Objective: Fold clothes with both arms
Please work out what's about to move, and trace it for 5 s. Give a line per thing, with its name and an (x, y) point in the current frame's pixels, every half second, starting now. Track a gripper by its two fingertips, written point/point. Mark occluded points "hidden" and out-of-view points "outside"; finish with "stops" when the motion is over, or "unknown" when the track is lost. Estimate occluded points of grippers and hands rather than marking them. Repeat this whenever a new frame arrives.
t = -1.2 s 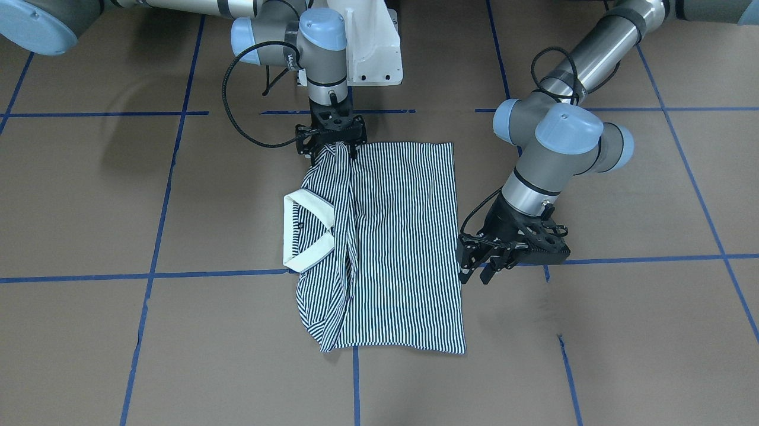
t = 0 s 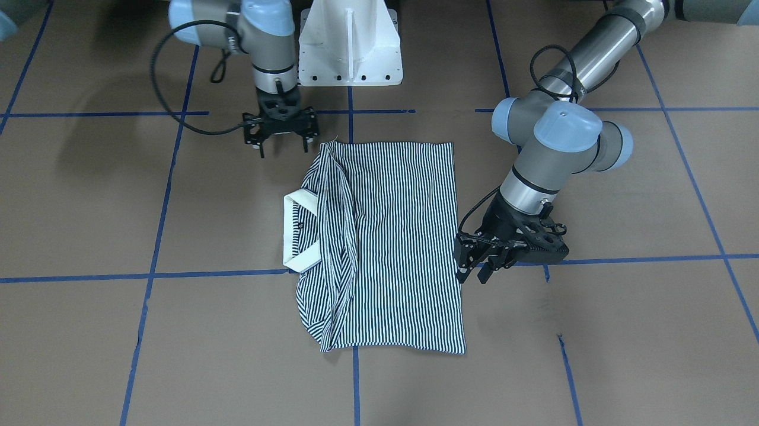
robot's left gripper: (479, 281)/(459, 281) (477, 278)/(457, 278) (477, 278)/(456, 277) (475, 274)/(454, 274) (474, 269)/(454, 268) (477, 266)/(457, 265) (479, 264)/(459, 263) (479, 264)/(460, 263) (480, 264)/(460, 263) (471, 254)/(452, 253) (446, 170)/(430, 171)
robot's right gripper: (305, 151)/(265, 157) (346, 164)/(308, 169) (344, 175)/(305, 180) (317, 184)/(277, 187) (334, 166)/(294, 166) (347, 158)/(317, 151) (348, 152)/(322, 142) (342, 153)/(321, 145) (331, 154)/(330, 153) (331, 145)/(330, 145) (332, 135)/(330, 134)

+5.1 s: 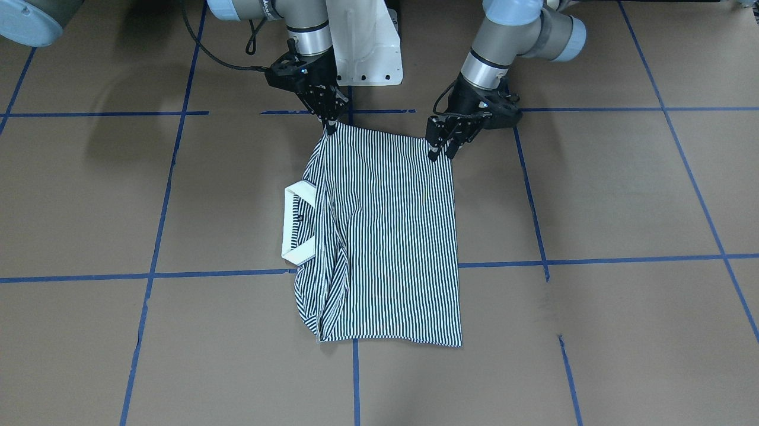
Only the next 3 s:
striped shirt with white collar: (378, 239) (378, 239) (378, 239) (378, 238) (376, 235) (367, 222) (358, 208)
robot's left gripper: (447, 159)/(431, 161) (448, 148)/(432, 152) (453, 143)/(435, 149) (450, 141)/(433, 146) (433, 133)/(433, 133) (419, 76)/(419, 76) (413, 133)/(413, 134)
robot's right gripper: (332, 134)/(330, 134) (331, 134)/(330, 133) (332, 133)/(331, 133) (332, 133)/(331, 132) (327, 129)/(325, 129) (302, 76)/(301, 76) (299, 131)/(298, 131)

